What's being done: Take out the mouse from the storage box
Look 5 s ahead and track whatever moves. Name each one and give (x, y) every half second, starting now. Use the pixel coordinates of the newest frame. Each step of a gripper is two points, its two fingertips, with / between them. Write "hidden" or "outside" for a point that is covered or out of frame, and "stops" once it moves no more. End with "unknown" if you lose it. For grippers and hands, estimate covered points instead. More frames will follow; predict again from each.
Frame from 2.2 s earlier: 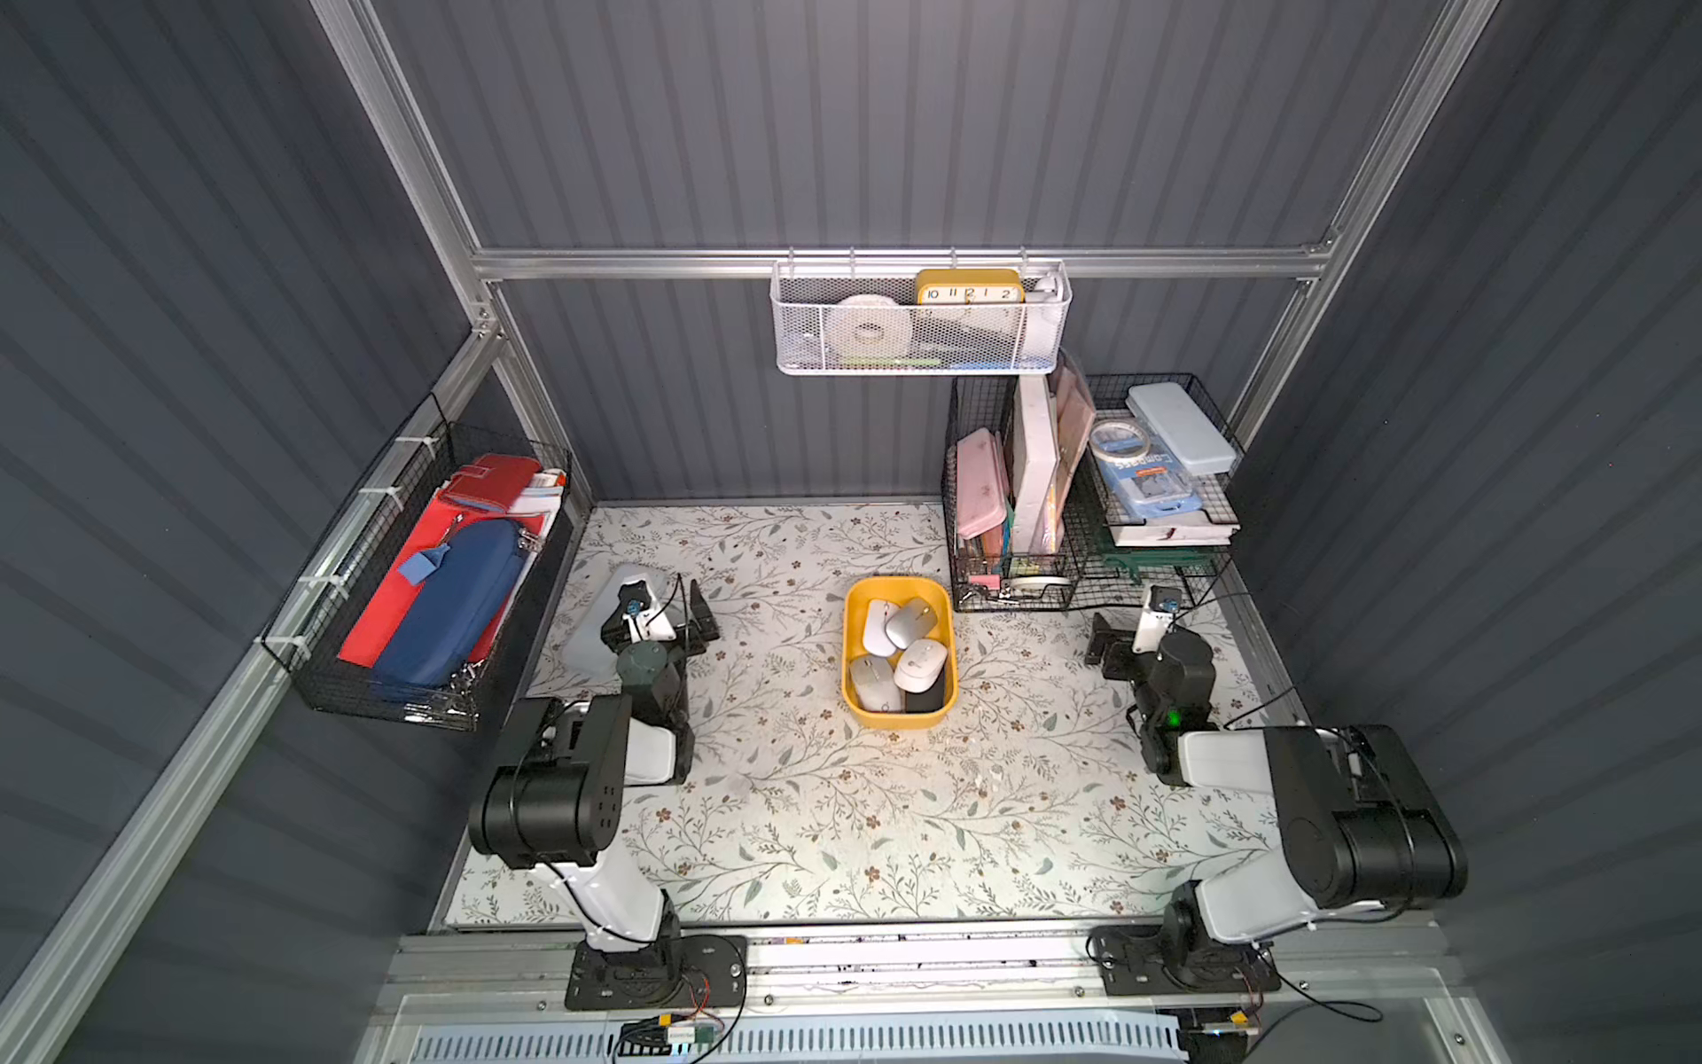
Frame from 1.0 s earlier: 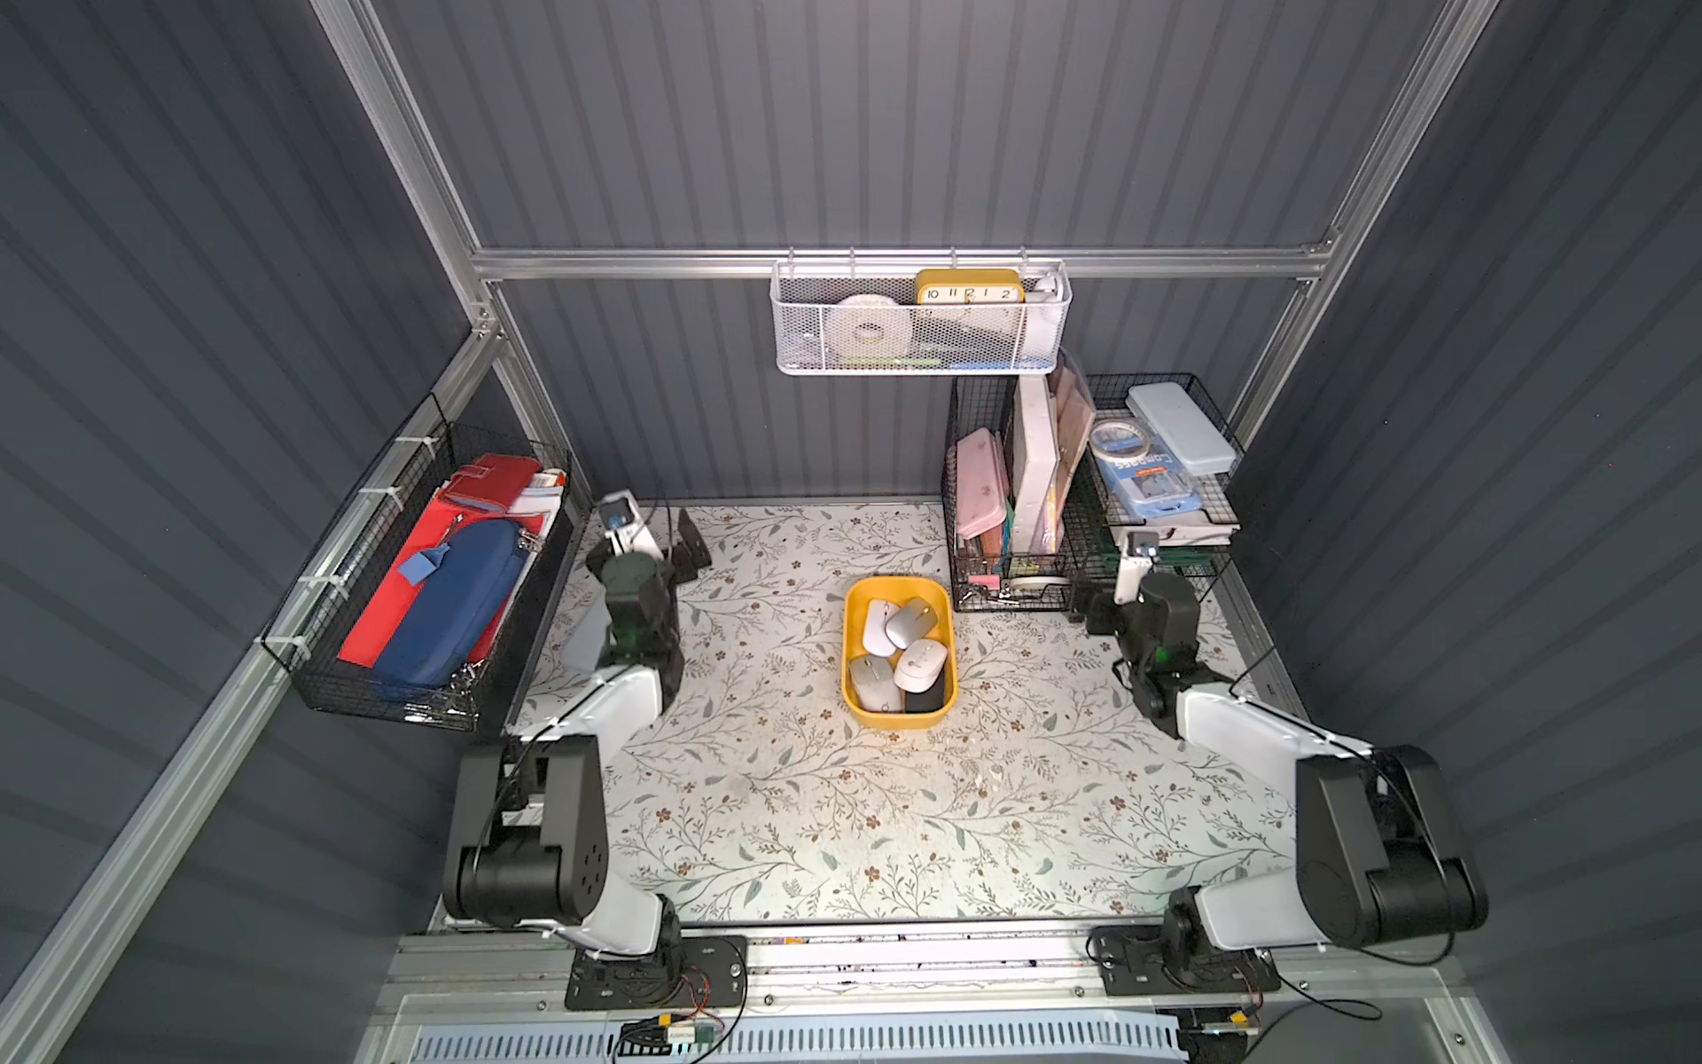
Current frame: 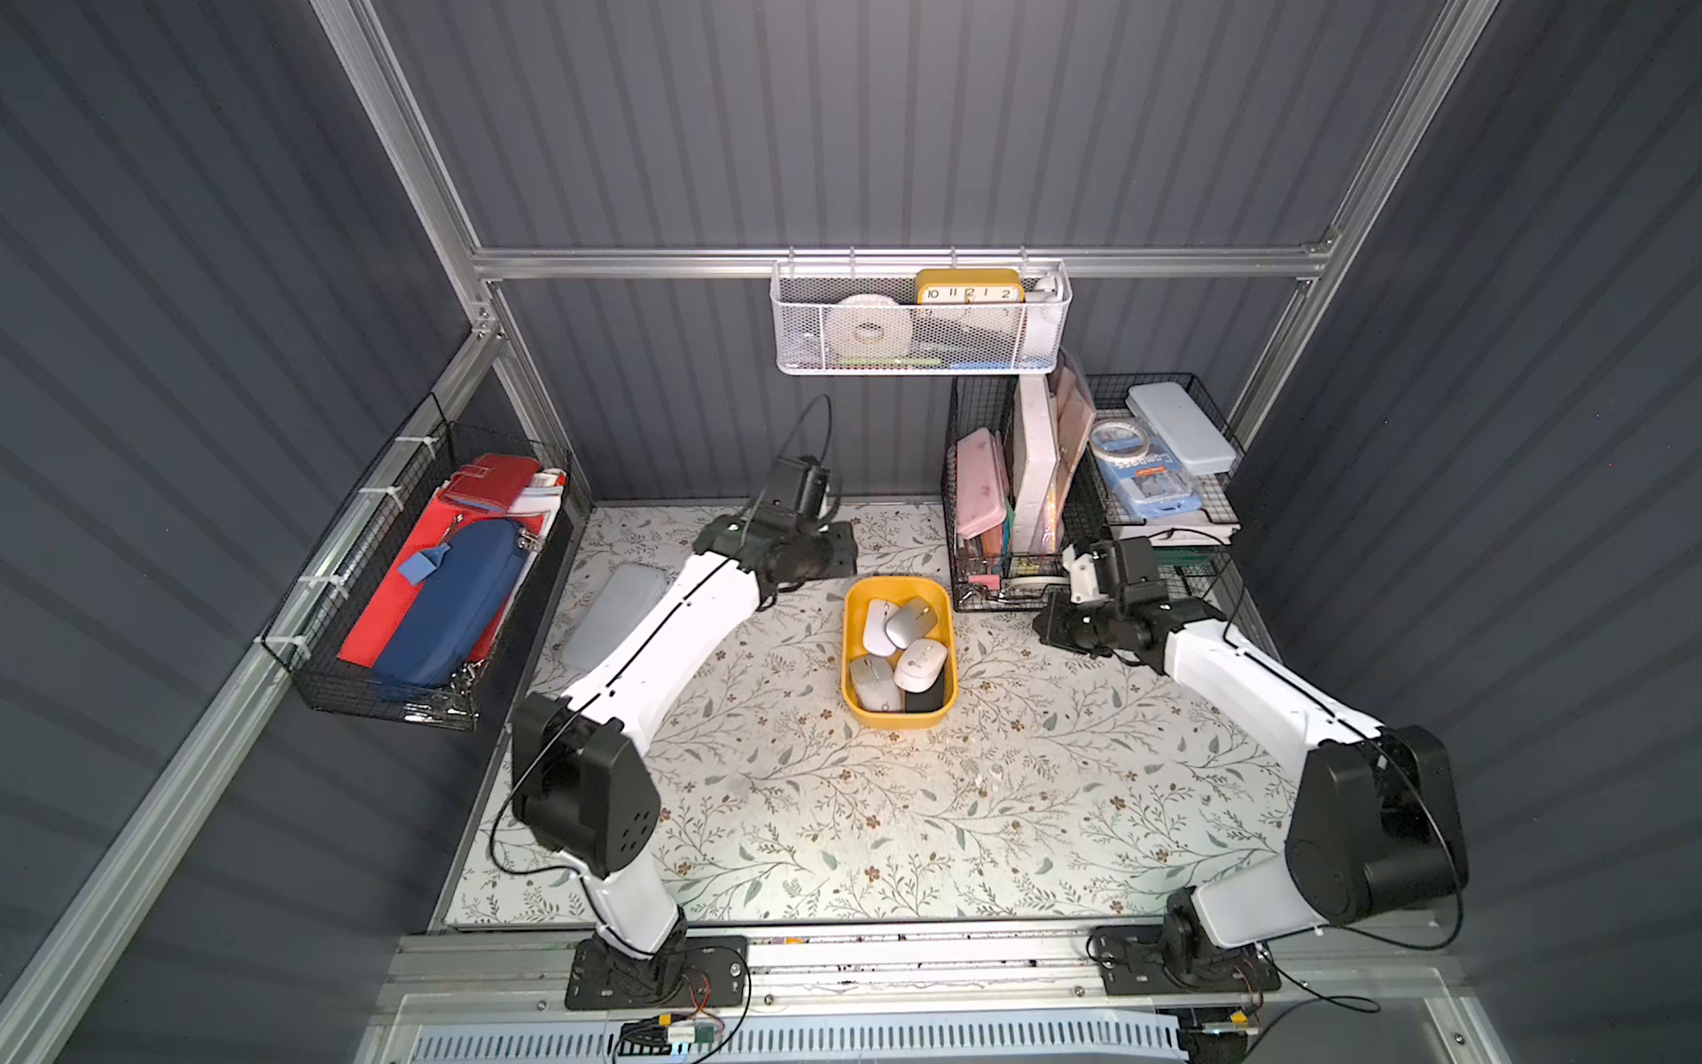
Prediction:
rounded white mouse: (920, 665) (920, 665) (920, 665) (919, 666) (919, 668) (920, 668) (917, 662) (897, 661) (834, 707) (802, 760) (805, 786)
robot's left gripper: (822, 555)/(854, 551) (897, 619)/(941, 631) (903, 643)/(946, 661) (905, 669)/(946, 687) (910, 643)/(950, 660) (905, 655)/(945, 671) (909, 657)/(945, 669) (893, 629)/(932, 639) (812, 694)/(857, 691) (778, 769)/(821, 759) (782, 795)/(828, 786)

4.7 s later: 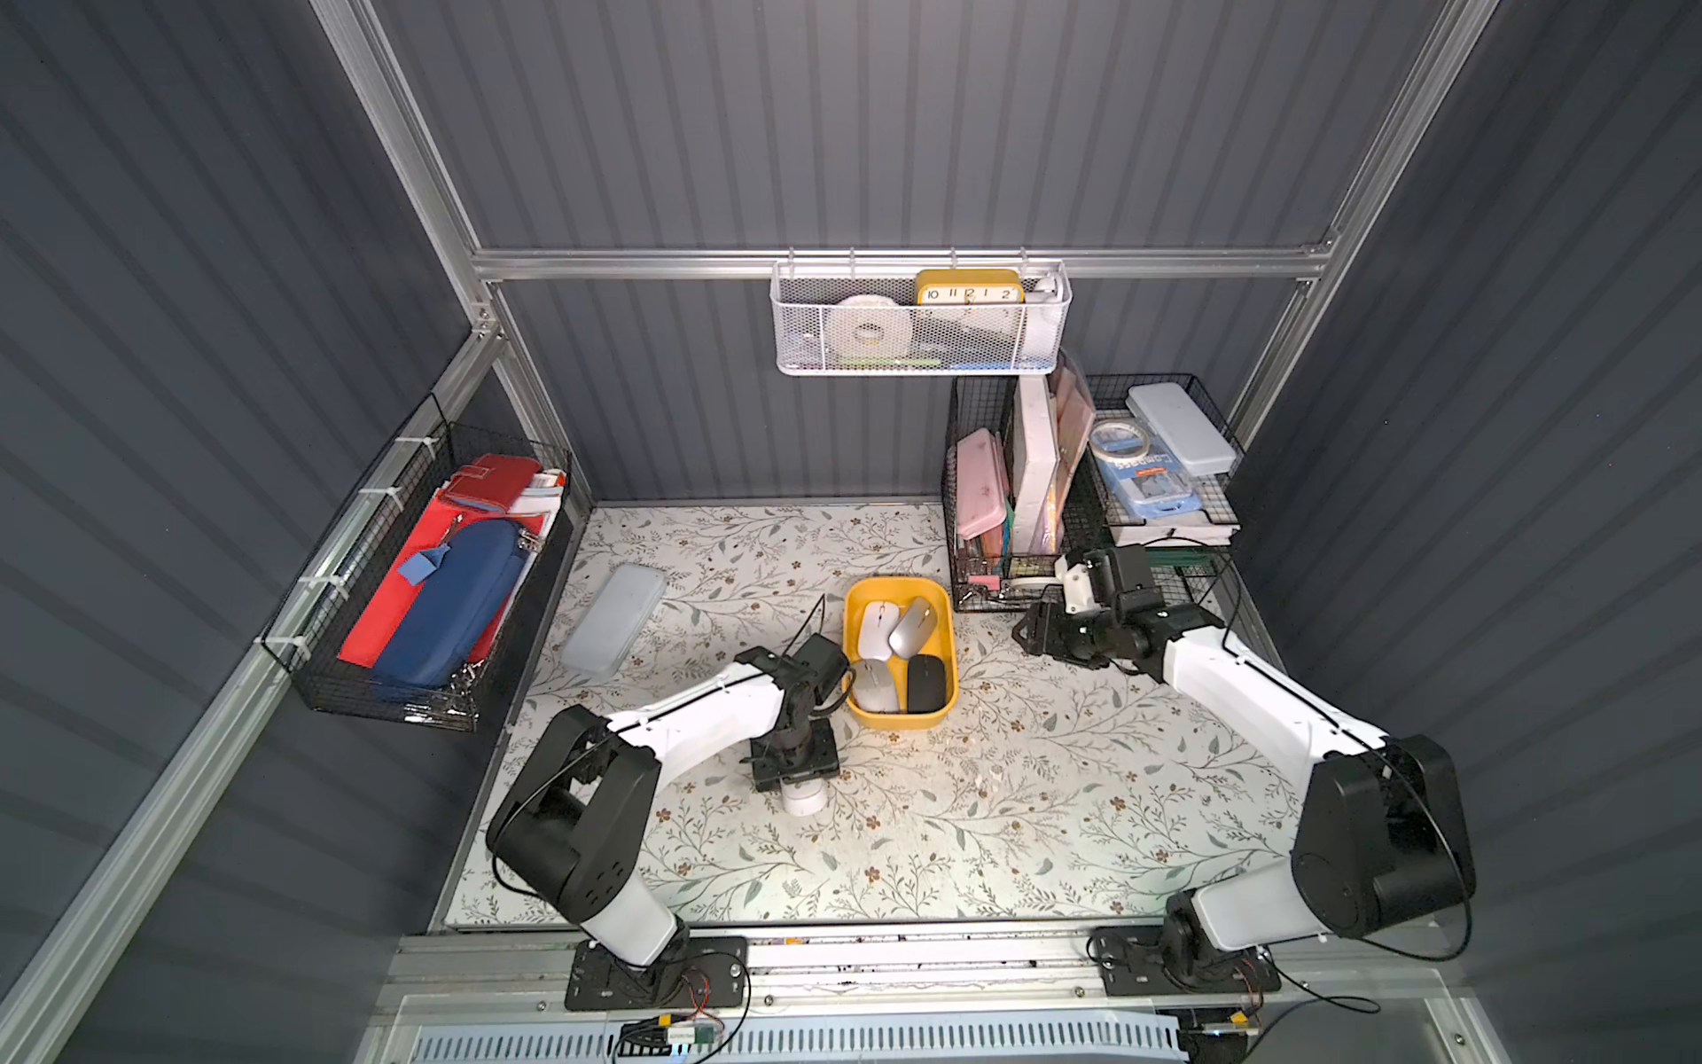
large grey mouse: (875, 684) (875, 684) (875, 684) (875, 684) (875, 684) (877, 684) (878, 684) (886, 685) (892, 675) (893, 696) (881, 770)
robot's left gripper: (781, 785)/(823, 776) (779, 798)/(843, 787) (768, 691)/(839, 669) (707, 625)/(775, 600) (715, 624)/(782, 603) (723, 621)/(788, 603) (725, 621)/(790, 604) (729, 621)/(793, 605) stops
robot's right gripper: (1013, 633)/(1048, 642) (1007, 638)/(1045, 645) (922, 652)/(961, 645) (875, 699)/(919, 685) (855, 705)/(902, 689) (863, 691)/(892, 680) (857, 699)/(905, 681) (870, 705)/(906, 687) (869, 691)/(908, 675) (867, 682)/(908, 664) (852, 809)/(894, 785)

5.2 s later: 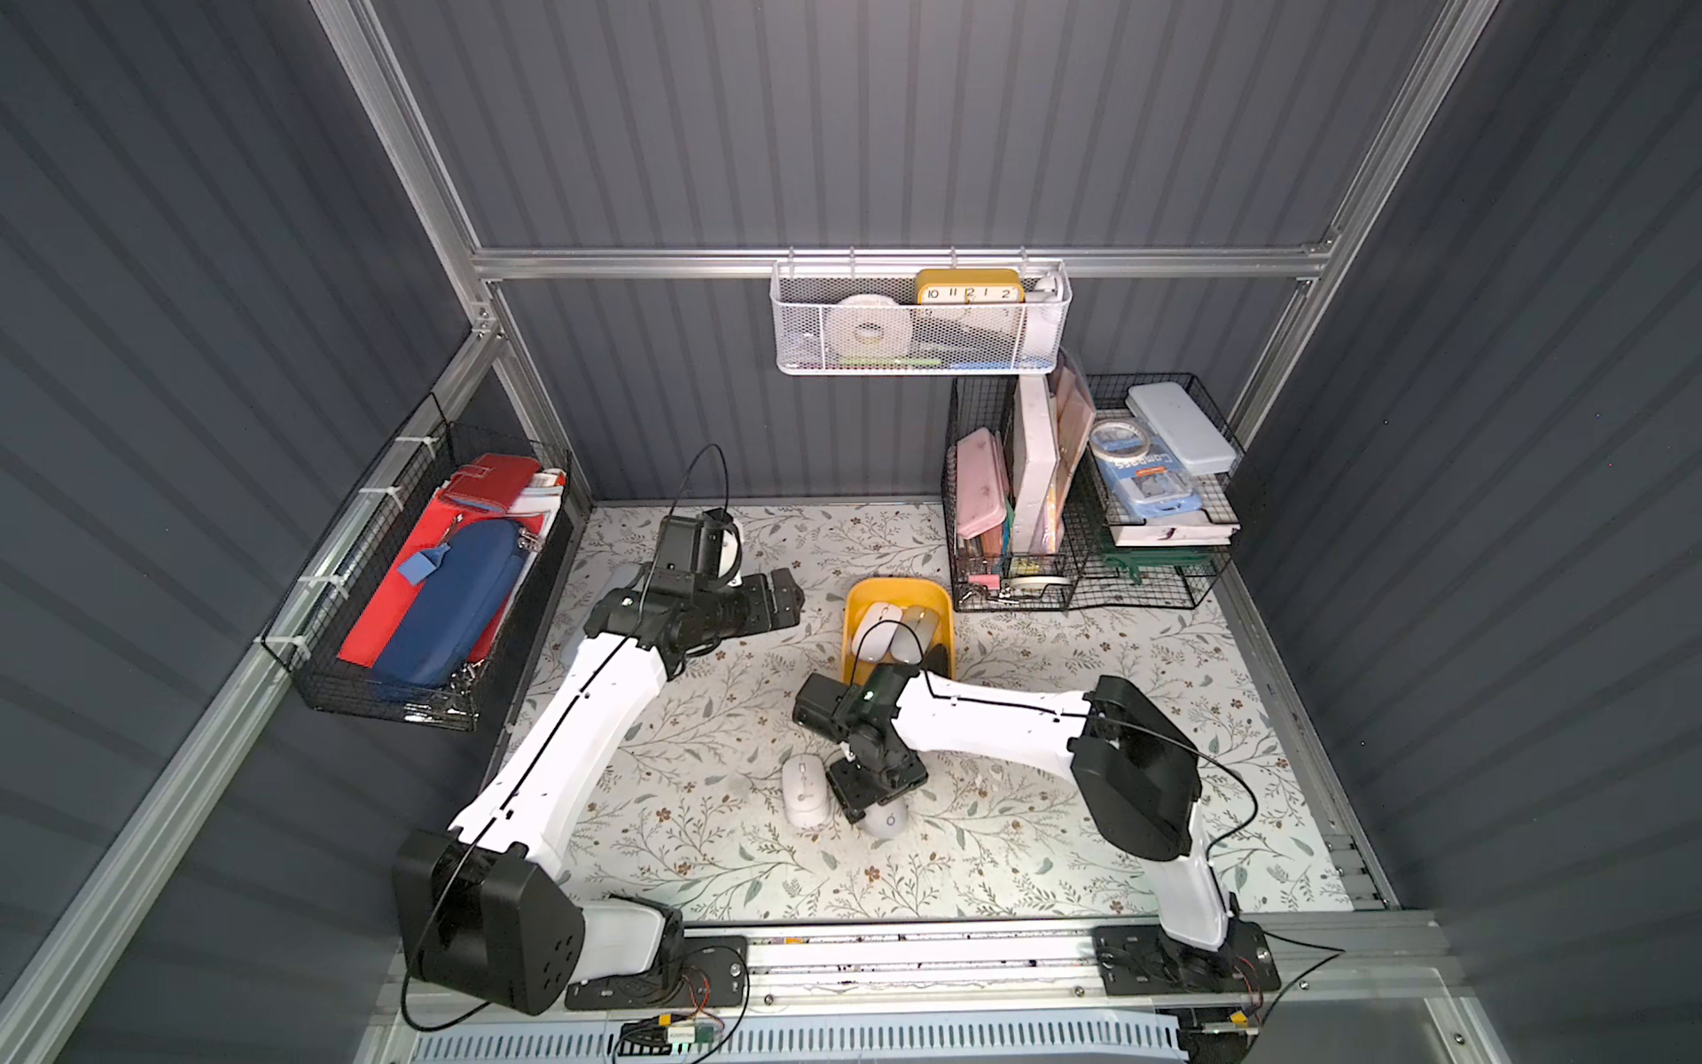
black mouse: (936, 678) (936, 678) hidden (936, 678) (936, 678) (936, 678) (936, 678) (936, 678) (931, 681) (921, 682) (901, 684)
robot's left gripper: (736, 612)/(800, 598) (737, 612)/(800, 597) (738, 612)/(802, 598) (744, 613)/(806, 599) (761, 611)/(819, 598) (891, 683)/(936, 669) (907, 645)/(955, 632) (903, 678)/(950, 667) (906, 682)/(952, 671) (900, 675)/(948, 672) (877, 676)/(932, 679)
robot's right gripper: (853, 814)/(894, 791) (849, 816)/(895, 790) (851, 730)/(902, 705) (884, 630)/(929, 616) (911, 673)/(956, 655) (1022, 611)/(1081, 621) (1029, 612)/(1088, 624) (1025, 622)/(1082, 633) stops

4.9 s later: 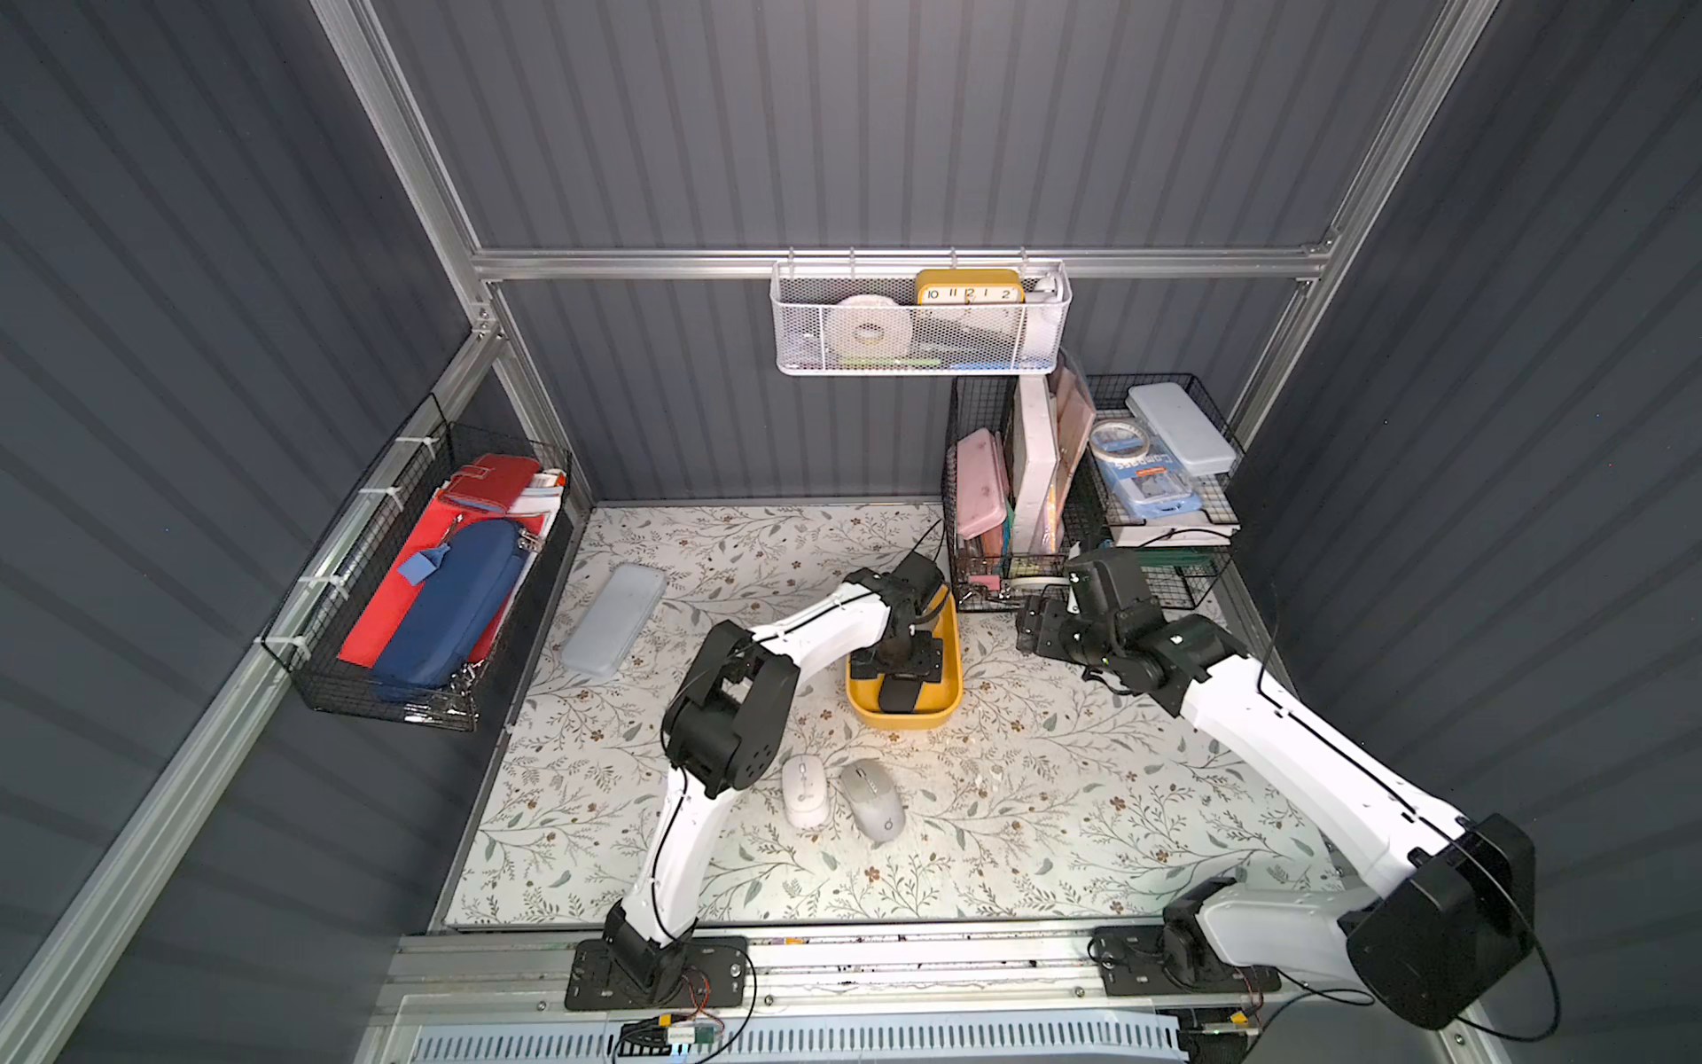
black mouse: (902, 684) (900, 684) (897, 681) (892, 674) (914, 690) (963, 773) (961, 799) stops
robot's left gripper: (877, 675)/(930, 678) (890, 680)/(915, 683) (888, 681)/(918, 684) (874, 673)/(909, 678) (892, 663)/(930, 664) (954, 776)/(995, 776) (937, 799)/(976, 795) (937, 796)/(976, 792) (926, 798)/(986, 796) (919, 652)/(985, 640) (849, 639)/(905, 633)

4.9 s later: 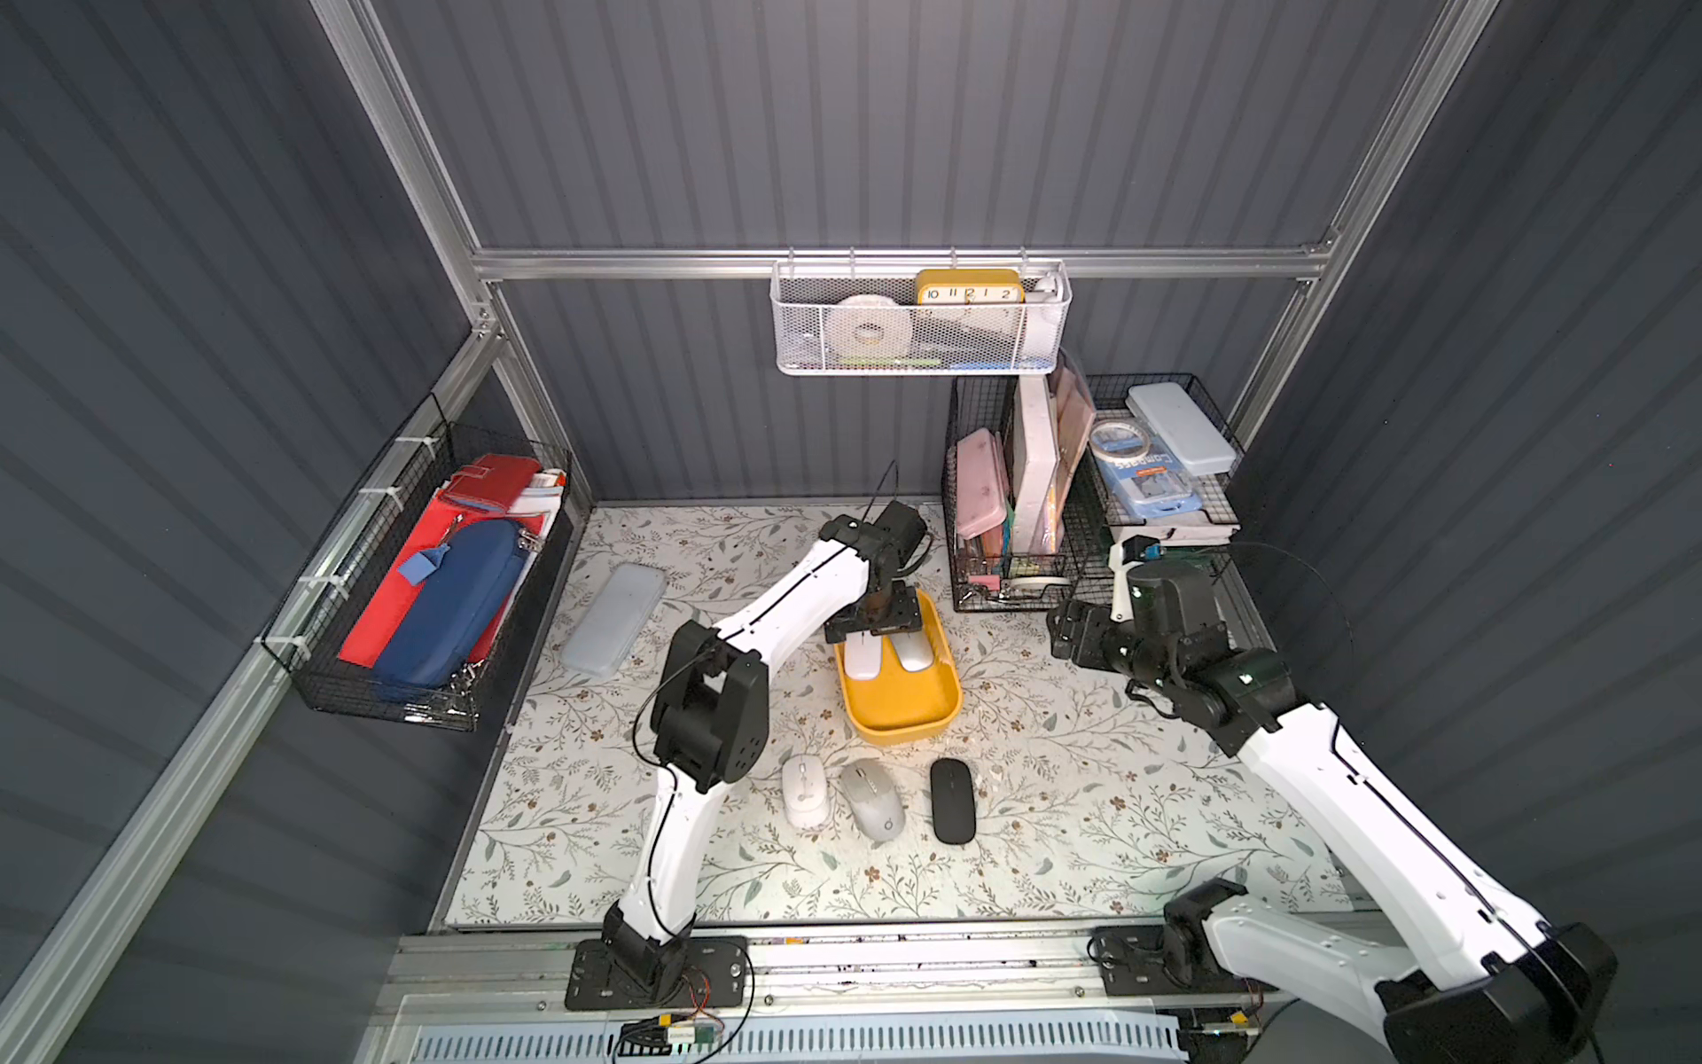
robot's left gripper: (847, 637)/(904, 628) (847, 630)/(896, 628) (846, 646)/(895, 645) (857, 645)/(905, 642) (845, 657)/(896, 651) (853, 660)/(891, 652) (850, 676)/(892, 666) (852, 660)/(894, 650) (856, 658)/(890, 649) (860, 631)/(895, 623) (821, 643)/(860, 634)

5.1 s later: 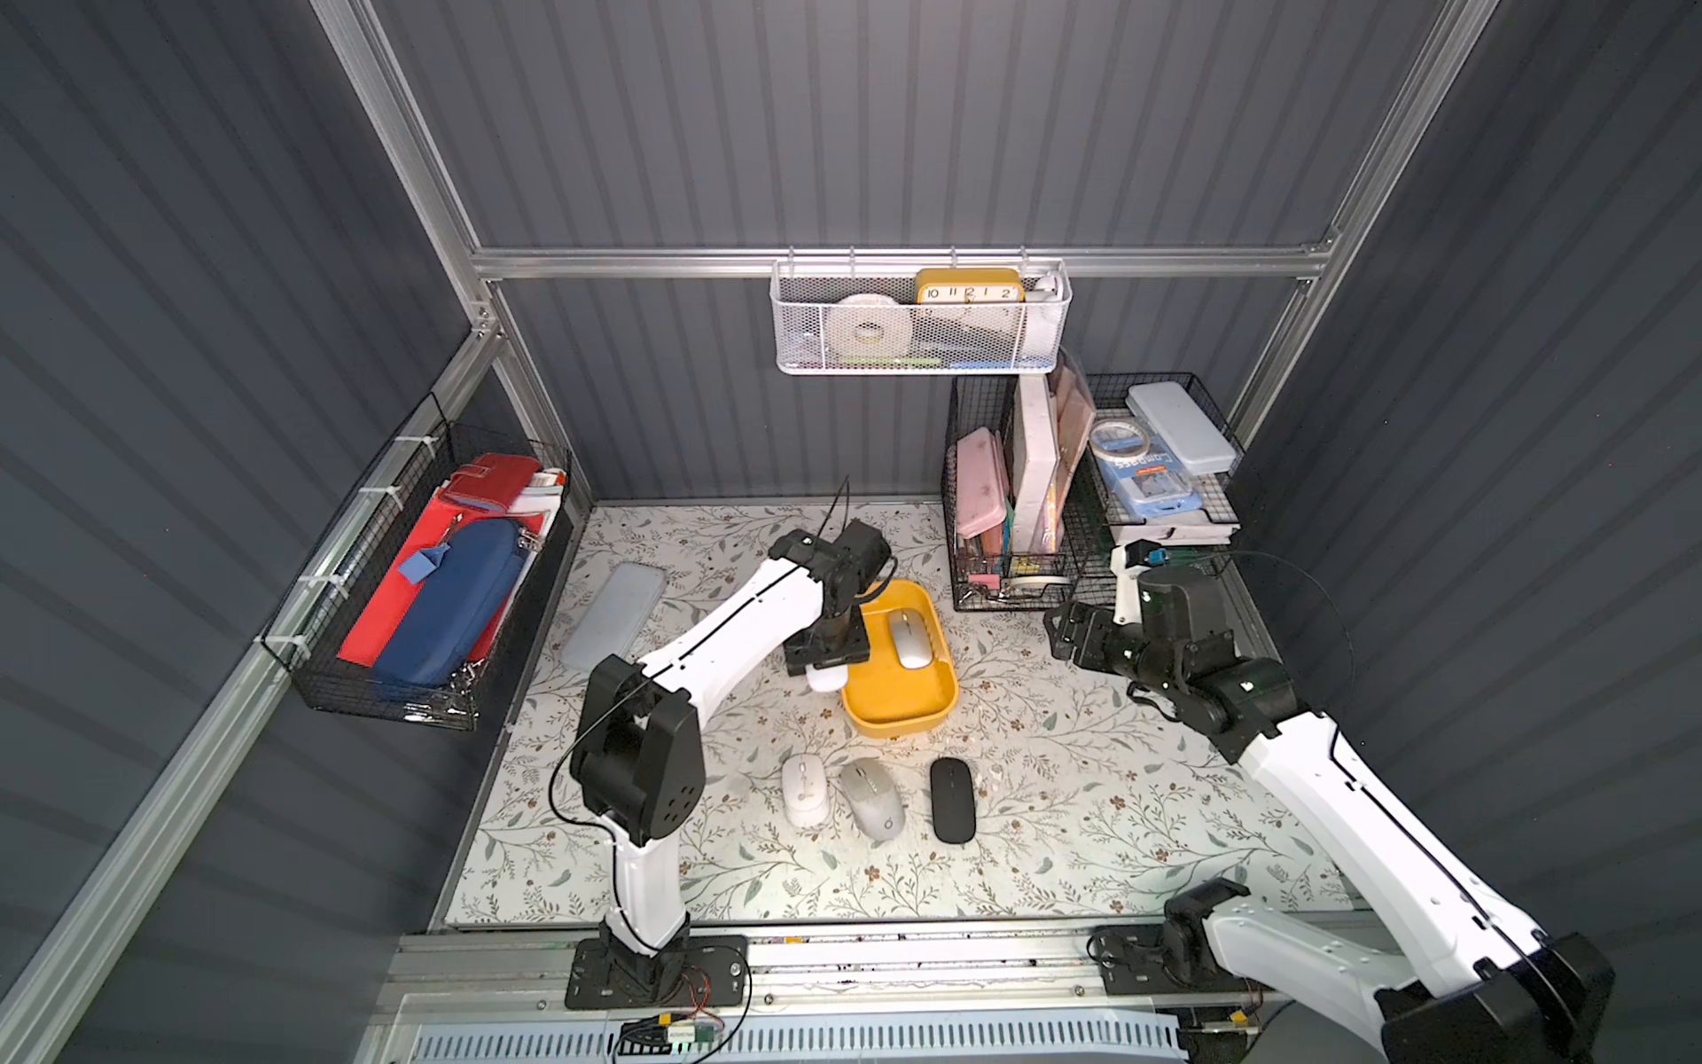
slim white mouse: (827, 662) (787, 708) stops
robot's left gripper: (804, 669)/(844, 660) (770, 723)/(808, 711) (781, 716)/(817, 707) (779, 716)/(831, 702) (772, 620)/(821, 602) (789, 601)/(832, 585) stops
robot's right gripper: (1046, 617)/(1102, 629) (1043, 620)/(1098, 631) (1040, 622)/(1095, 634) (1039, 622)/(1095, 634) (998, 634)/(1048, 634) (883, 632)/(931, 620) (875, 650)/(922, 637) (859, 649)/(906, 637) (848, 650)/(897, 638) (867, 644)/(917, 628) (860, 655)/(913, 644)

